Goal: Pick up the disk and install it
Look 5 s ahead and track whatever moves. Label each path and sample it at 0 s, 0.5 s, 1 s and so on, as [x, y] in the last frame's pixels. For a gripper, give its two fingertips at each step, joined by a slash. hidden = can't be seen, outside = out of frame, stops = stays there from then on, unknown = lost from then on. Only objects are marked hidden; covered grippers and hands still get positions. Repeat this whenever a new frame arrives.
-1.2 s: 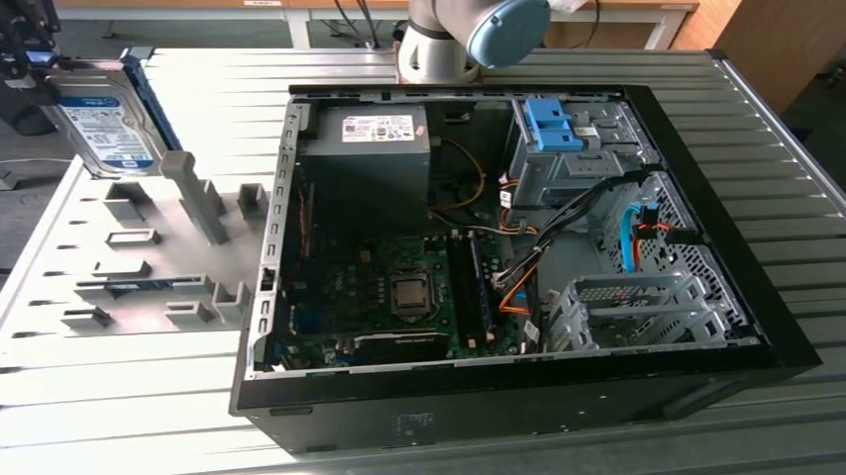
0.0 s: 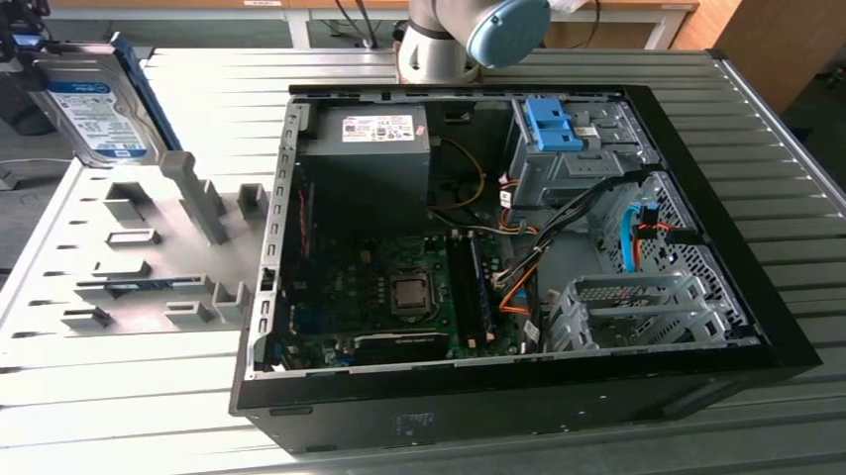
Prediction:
hard disk in blue caddy: [102, 107] [99, 103] [97, 99] [94, 95] [92, 92] [92, 91] [92, 91] [91, 90] [90, 89] [89, 86] [87, 82]
black robot gripper: [40, 86]/[46, 65] [36, 81]/[43, 60] [33, 77]/[40, 56] [30, 73]/[36, 51] [28, 70]/[34, 49] [27, 69]/[34, 48] [27, 68]/[34, 47] [27, 68]/[33, 47] [25, 66]/[32, 45] [23, 62]/[29, 41] [20, 59]/[27, 38]

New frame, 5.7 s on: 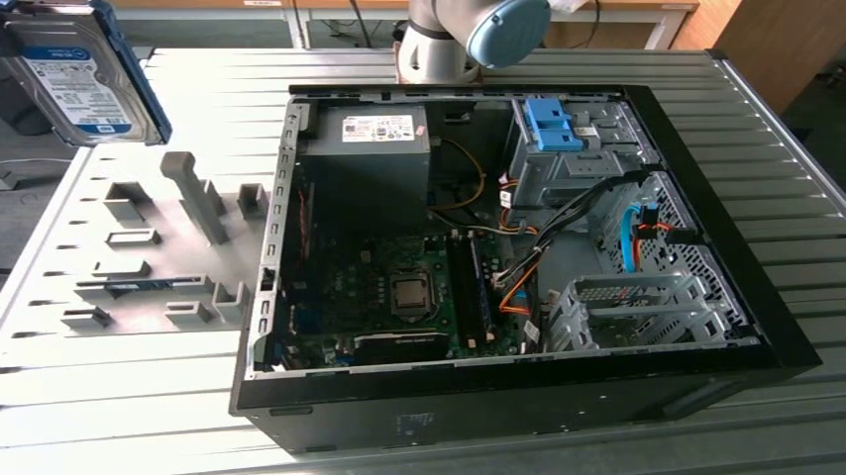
hard disk in blue caddy: [83, 77] [81, 74] [79, 71] [77, 67] [74, 63] [72, 58] [70, 54] [67, 50] [66, 48] [64, 45] [62, 41]
black robot gripper: [15, 51]/[21, 30] [12, 48]/[18, 27] [9, 44]/[16, 23] [5, 40]/[13, 18] [3, 35]/[10, 14] [1, 29]/[6, 9] [0, 26]/[4, 7] outside outside outside outside

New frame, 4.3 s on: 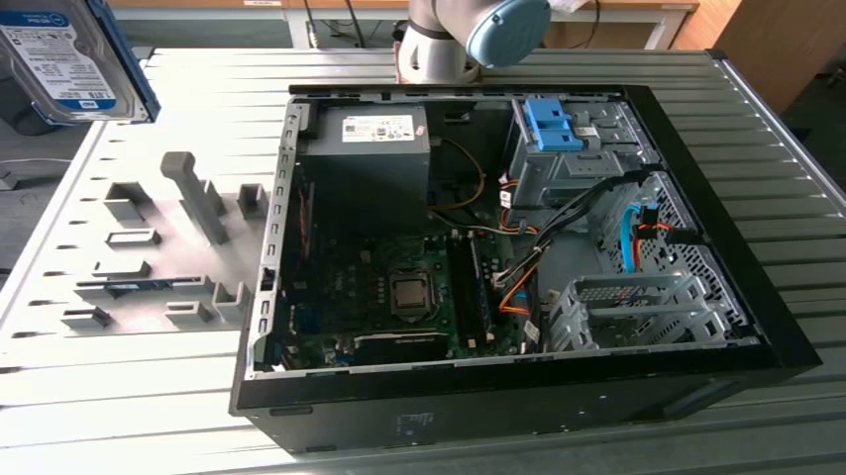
hard disk in blue caddy: [65, 46] [63, 42] [61, 39] [59, 35] [54, 28] [49, 21] [43, 14] [38, 7] [37, 5] stops

